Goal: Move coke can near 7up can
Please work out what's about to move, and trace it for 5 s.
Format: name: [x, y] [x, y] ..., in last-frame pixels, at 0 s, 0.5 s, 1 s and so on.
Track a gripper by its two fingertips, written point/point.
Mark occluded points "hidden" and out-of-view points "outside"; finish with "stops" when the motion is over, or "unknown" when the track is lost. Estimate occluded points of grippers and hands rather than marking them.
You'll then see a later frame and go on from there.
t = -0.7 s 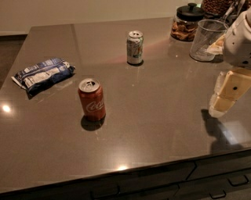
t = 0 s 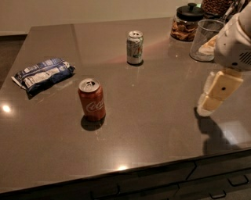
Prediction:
red Coke can: [92, 100] [92, 100] [92, 100] [92, 100] [92, 100] [92, 100] [95, 97] [103, 91] [123, 78] [143, 68] [143, 62]
robot gripper: [202, 113]/[200, 50] [172, 114]/[175, 55] [142, 114]/[150, 60] [116, 115]/[127, 65] [96, 119]/[110, 68] [80, 119]/[95, 72] [78, 108]/[89, 77] [87, 94]/[94, 75] [108, 78]/[115, 61] [129, 66]/[136, 51] [130, 59]/[138, 46]

